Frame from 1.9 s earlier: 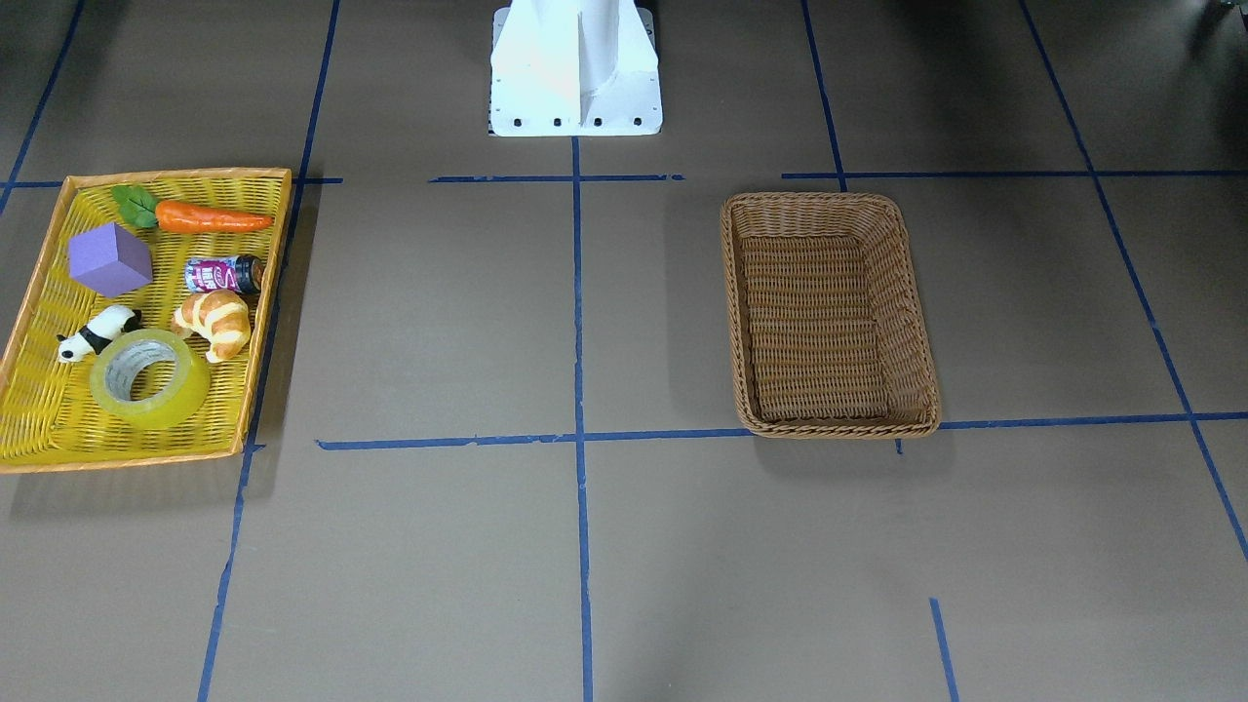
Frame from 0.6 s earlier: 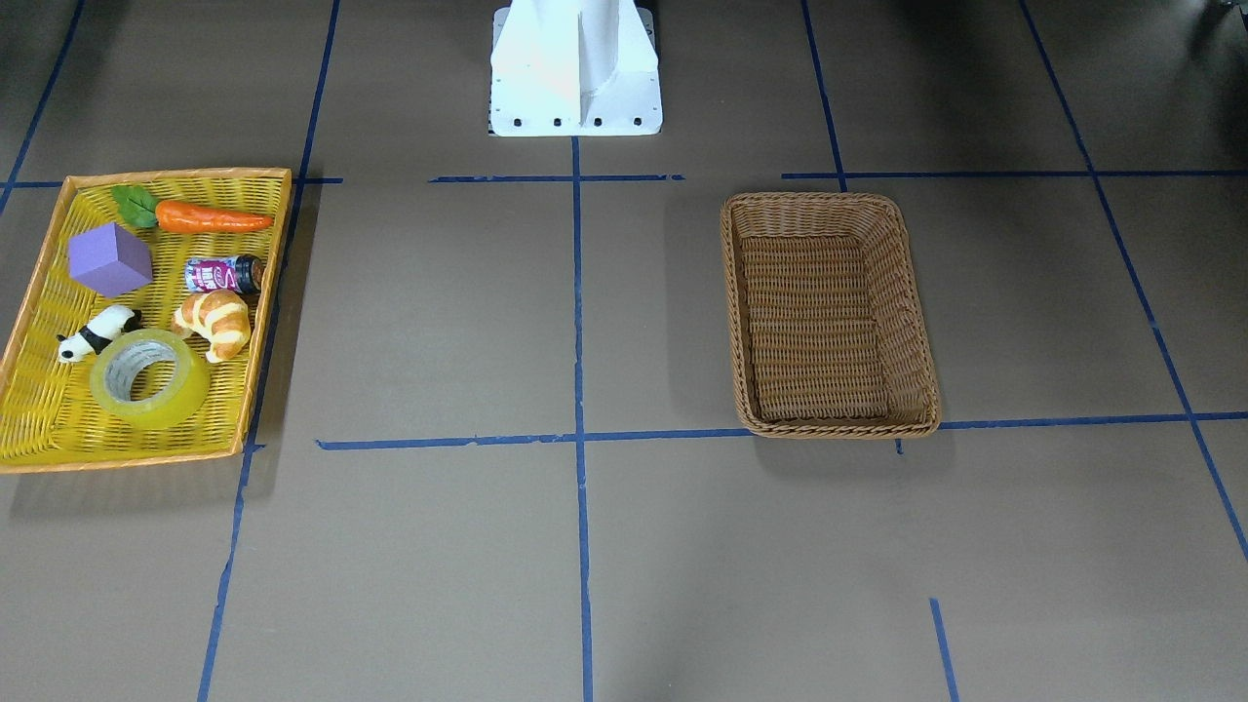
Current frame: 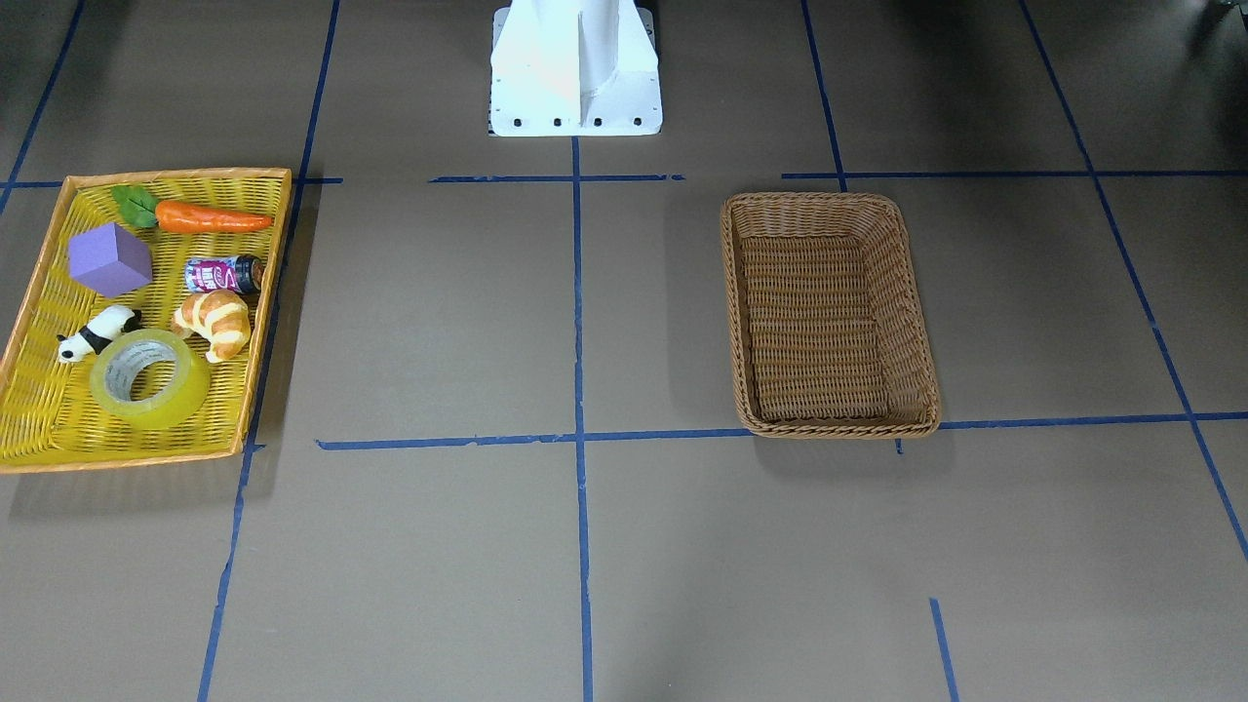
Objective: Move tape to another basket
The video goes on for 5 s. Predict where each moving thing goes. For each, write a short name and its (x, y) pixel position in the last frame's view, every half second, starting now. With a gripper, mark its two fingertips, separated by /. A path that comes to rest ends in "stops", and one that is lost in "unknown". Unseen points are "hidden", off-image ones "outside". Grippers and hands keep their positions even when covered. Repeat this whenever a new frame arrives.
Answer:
yellow tape roll: (150, 380) (150, 380) (150, 380) (150, 380) (150, 380) (150, 382) (150, 383) (147, 384) (126, 384) (105, 384) (223, 351)
robot's left gripper: outside outside outside outside outside outside outside outside outside outside outside/(1237, 334)
robot's right gripper: outside outside outside (75, 360)/outside (127, 380)/(51, 397) (150, 383)/(75, 400) (151, 385)/(80, 401) (131, 397)/(108, 402) (84, 401)/(67, 405) (85, 393)/(70, 397) (202, 361)/(187, 365)

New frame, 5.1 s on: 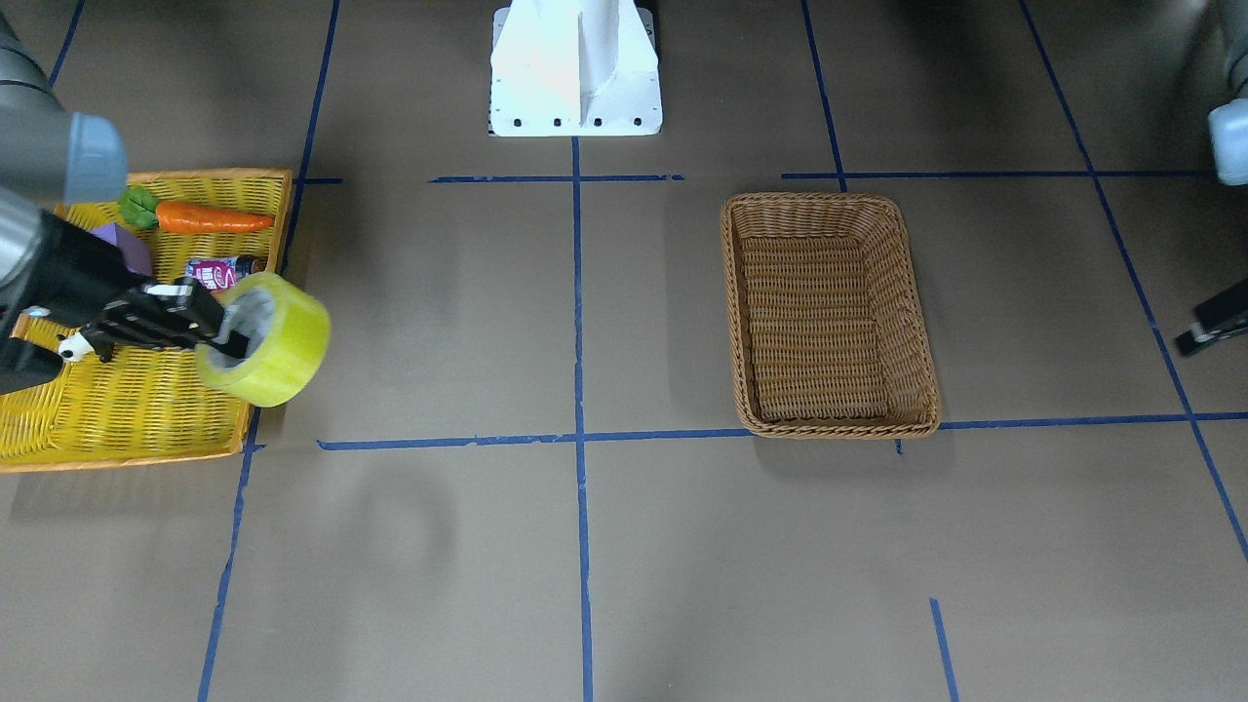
yellow tape roll: (263, 339) (379, 274) (495, 209) (529, 97) (550, 43) (561, 33) (571, 23) (579, 29) (586, 36) stops
robot's left gripper: outside/(1186, 350) (1036, 364)/(982, 363) (870, 290)/(831, 284) (747, 189)/(724, 167) (681, 104)/(683, 71) (621, 50)/(629, 16) (597, 35)/(604, 2) (590, 30)/outside (585, 28)/outside (573, 24)/(574, 8) (572, 17)/(573, 10)
robot's right gripper: (248, 350)/(234, 353) (398, 309)/(387, 313) (490, 225)/(482, 232) (544, 108)/(539, 118) (547, 54)/(544, 66) (559, 48)/(555, 60) (572, 42)/(568, 53) (583, 41)/(580, 52) (585, 43)/(581, 54) (584, 33)/(575, 63) (577, 20)/(563, 70)

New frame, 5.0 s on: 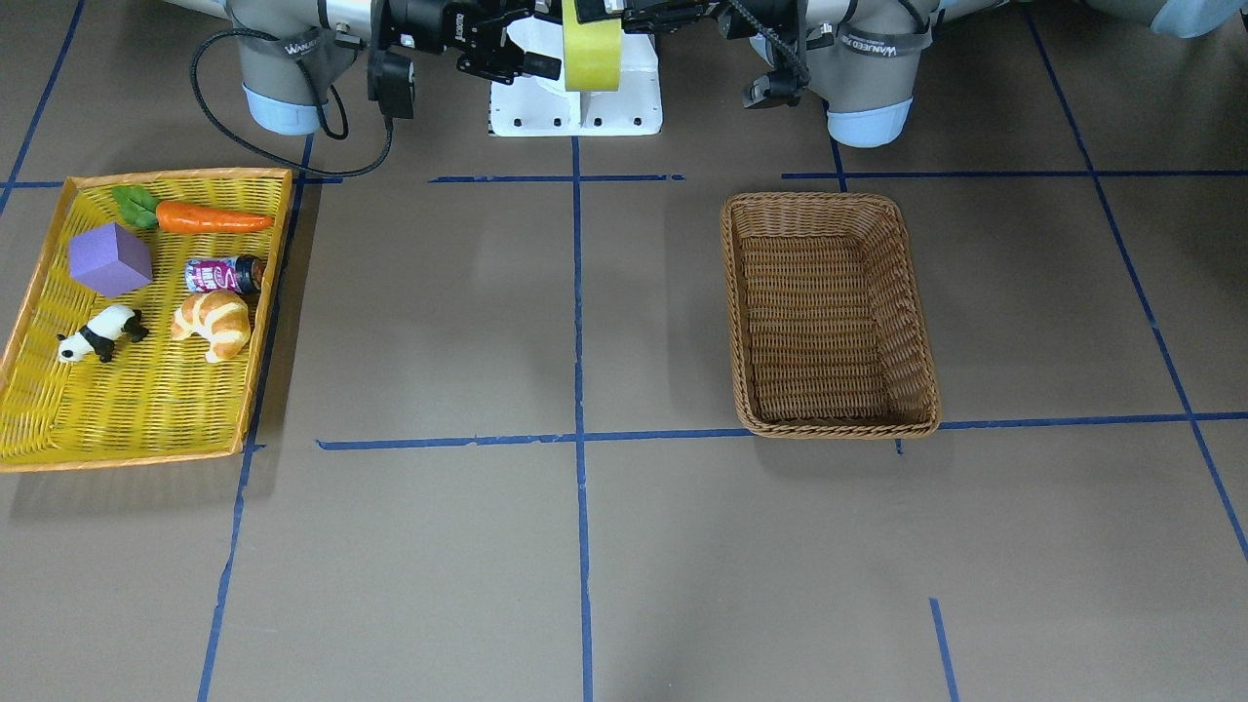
yellow tape roll: (591, 29) (645, 85) (699, 140) (750, 194) (784, 246) (810, 278) (825, 286) (840, 293) stops
robot's left gripper: (572, 17)/(573, 10) (617, 45)/(618, 38) (687, 129)/(685, 124) (723, 195)/(715, 191) (757, 249)/(747, 246) (780, 283)/(768, 279) (799, 310)/(785, 306) (813, 309)/(799, 305) (813, 276)/(798, 273) (814, 287)/(800, 284) (827, 292)/(781, 282)
robot's right gripper: (577, 20)/(563, 70) (574, 23)/(560, 74) (560, 71)/(537, 125) (537, 181)/(487, 224) (476, 285)/(401, 314) (373, 340)/(284, 364) (220, 364)/(114, 389) (85, 372)/outside (29, 368)/outside (5, 365)/outside outside

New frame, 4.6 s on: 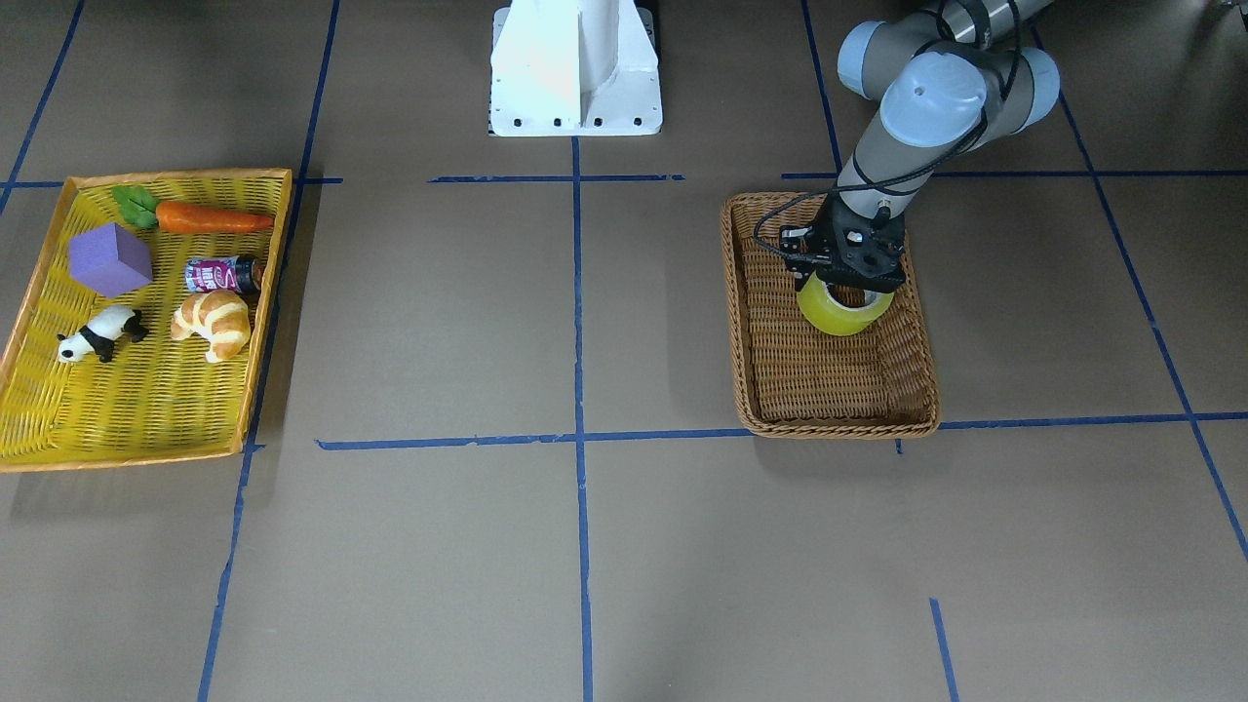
robot's left gripper: (814, 289)/(798, 286) (831, 292)/(781, 281) (901, 294)/(831, 281) (1104, 313)/(1022, 297) outside/(1189, 284) outside outside outside stops

